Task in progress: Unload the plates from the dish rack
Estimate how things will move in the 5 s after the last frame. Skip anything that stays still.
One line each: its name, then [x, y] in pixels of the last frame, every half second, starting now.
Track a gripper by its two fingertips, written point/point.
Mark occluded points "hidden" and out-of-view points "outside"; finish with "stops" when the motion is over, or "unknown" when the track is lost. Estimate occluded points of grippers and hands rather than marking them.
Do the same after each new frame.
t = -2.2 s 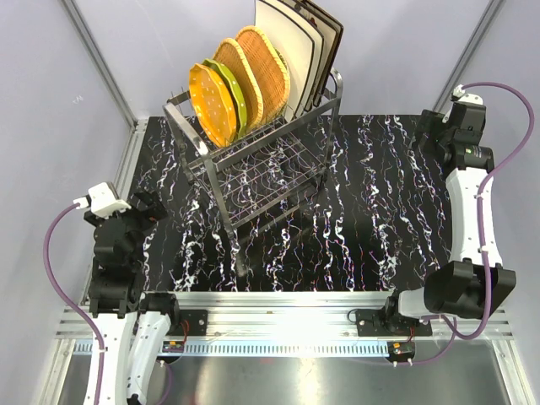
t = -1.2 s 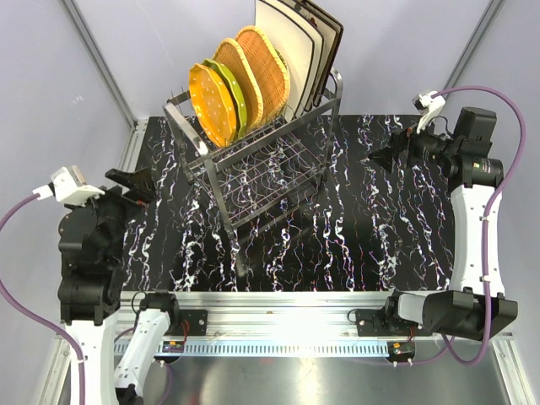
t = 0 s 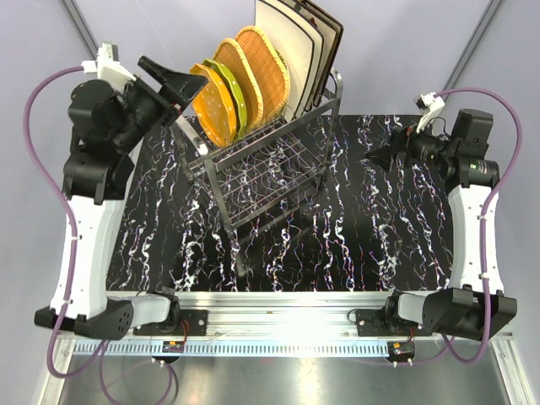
orange polka-dot plate: [213, 105] [213, 105] [213, 105] [213, 105] [213, 105] [212, 101] [212, 89] [210, 84] [208, 88] [204, 91] [199, 89]
robot's left gripper: [193, 94]/[206, 77] [211, 88]/[221, 77] [215, 84]/[220, 77] [217, 75]/[217, 75] [215, 77]/[215, 77] [213, 71]/[213, 71] [210, 57]/[210, 57] [205, 51]/[205, 51] [196, 60]/[197, 60] [193, 66]/[193, 66] [189, 68]/[189, 67]
robot's right gripper: [367, 154]/[388, 143] [366, 154]/[386, 144] [366, 154]/[386, 144] [366, 154]/[386, 144] [361, 155]/[380, 143] [340, 153]/[355, 134] [317, 151]/[330, 127] [278, 135]/[294, 107] [229, 134]/[251, 102] [203, 126]/[230, 95] [202, 118]/[230, 92]

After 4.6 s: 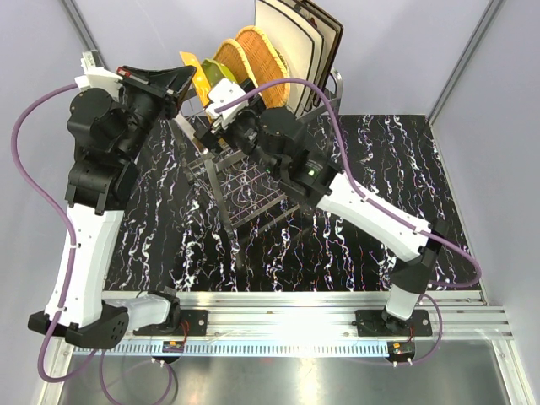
orange polka-dot plate: [203, 92] [197, 87] [190, 83] [182, 77] [192, 70] [239, 72] [302, 79] [364, 89] [397, 103] [395, 118] [389, 130]
robot's left gripper: [192, 67]/[192, 66] [188, 67]/[188, 67] [179, 65]/[179, 65] [161, 70]/[156, 60] [157, 89]/[145, 69] [140, 109]/[141, 98] [152, 122]/[163, 117] [161, 128]/[173, 123] [164, 134]/[178, 129] [164, 137]/[182, 133] [172, 135]/[191, 129]
robot's right gripper: [200, 123]/[228, 92] [204, 117]/[226, 98] [209, 103]/[217, 97] [201, 94]/[209, 87] [208, 83]/[217, 77] [244, 80]/[252, 74] [306, 94]/[314, 87] [372, 99]/[381, 97] [401, 114]/[410, 115] [416, 124]/[422, 128] [390, 133]/[395, 137]

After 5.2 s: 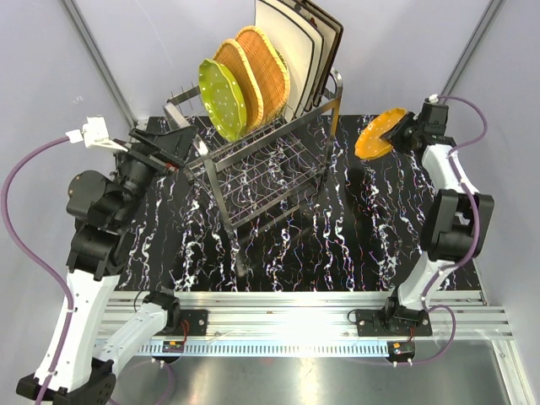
orange polka-dot plate: [381, 133] [368, 130] [358, 129] [351, 131] [349, 132] [351, 137] stops
robot's left gripper: [176, 134]/[195, 125] [184, 131]/[201, 120] [190, 126]/[206, 113] [190, 126]/[206, 113] [187, 127]/[202, 114] [188, 133]/[202, 118] [187, 136]/[201, 121] [192, 123]/[209, 106] [210, 106]/[231, 92] [220, 85]/[237, 73] [228, 77]/[231, 74]
robot's right gripper: [382, 137]/[386, 141] [369, 129]/[372, 133] [358, 133]/[361, 137] [351, 134]/[354, 139] [349, 127]/[361, 140] [353, 138]/[370, 148] [355, 143]/[374, 152] [357, 144]/[377, 150] [357, 143]/[377, 139] [359, 142]/[379, 134] [359, 135]/[379, 125]

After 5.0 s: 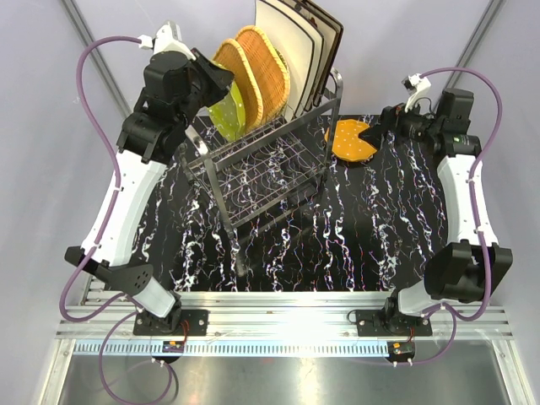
green polka-dot plate: [223, 100] [221, 100] [219, 95] [221, 85] [224, 73] [222, 73] [213, 73] [203, 72] [197, 70] [190, 68] [188, 72]
robot's left gripper: [228, 76]/[230, 74] [225, 76]/[226, 75] [222, 68]/[223, 68] [222, 62]/[222, 61] [216, 40]/[217, 39] [216, 49]/[217, 48] [198, 49]/[198, 48] [189, 53]/[189, 52] [185, 57]/[185, 56] [178, 59]/[178, 58] [160, 74]/[147, 53]
robot's right gripper: [360, 135]/[379, 125] [353, 127]/[369, 107] [322, 134]/[331, 101] [304, 135]/[310, 100] [282, 131]/[289, 95] [241, 127]/[256, 90] [211, 119]/[233, 83] [197, 106]/[224, 78] [209, 89]/[219, 80] [208, 82]/[216, 76] [207, 84]/[214, 77]

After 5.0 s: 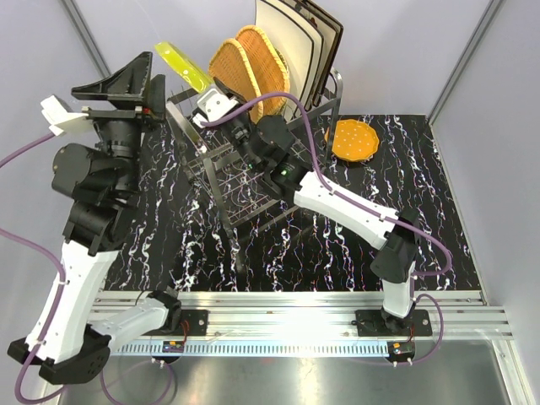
green polka-dot plate: [188, 72] [193, 58] [222, 53] [287, 28] [363, 21] [421, 41] [436, 71] [413, 99] [392, 116] [378, 123] [368, 129]
robot's left gripper: [160, 74]/[147, 53] [154, 98]/[145, 75] [166, 121]/[176, 106] [161, 131]/[178, 123] [167, 135]/[186, 127] [169, 134]/[188, 127] [172, 134]/[192, 127] [174, 133]/[193, 127] [179, 136]/[199, 128] [187, 135]/[206, 126] [189, 134]/[209, 125]
robot's right gripper: [207, 84]/[214, 77] [211, 73]/[219, 67] [224, 66]/[232, 61] [292, 26]/[302, 21] [369, 16]/[380, 14] [424, 46]/[434, 47] [446, 82]/[453, 86] [416, 109]/[421, 113] [395, 121]/[399, 125] [381, 127]/[384, 130] [372, 135]/[375, 138]

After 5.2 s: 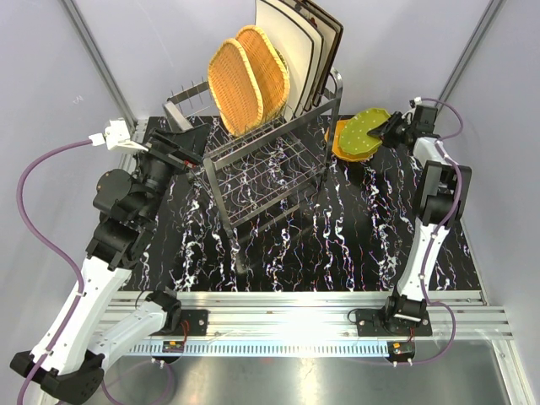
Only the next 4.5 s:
green polka-dot plate: [364, 131] [362, 132] [359, 134] [358, 136] [357, 138] [354, 138] stops
robot's left gripper: [189, 134]/[209, 125] [189, 134]/[209, 125] [189, 134]/[209, 125] [190, 134]/[209, 125] [190, 134]/[209, 125] [190, 134]/[209, 125] [192, 132]/[211, 123] [194, 127]/[216, 117] [197, 120]/[222, 107] [205, 106]/[232, 91]
robot's right gripper: [368, 134]/[371, 138] [365, 136]/[368, 139] [362, 135]/[373, 143] [364, 136]/[380, 145] [366, 140]/[383, 147] [362, 140]/[380, 146] [360, 139]/[379, 144] [358, 143]/[379, 143] [363, 141]/[384, 135] [366, 138]/[388, 128]

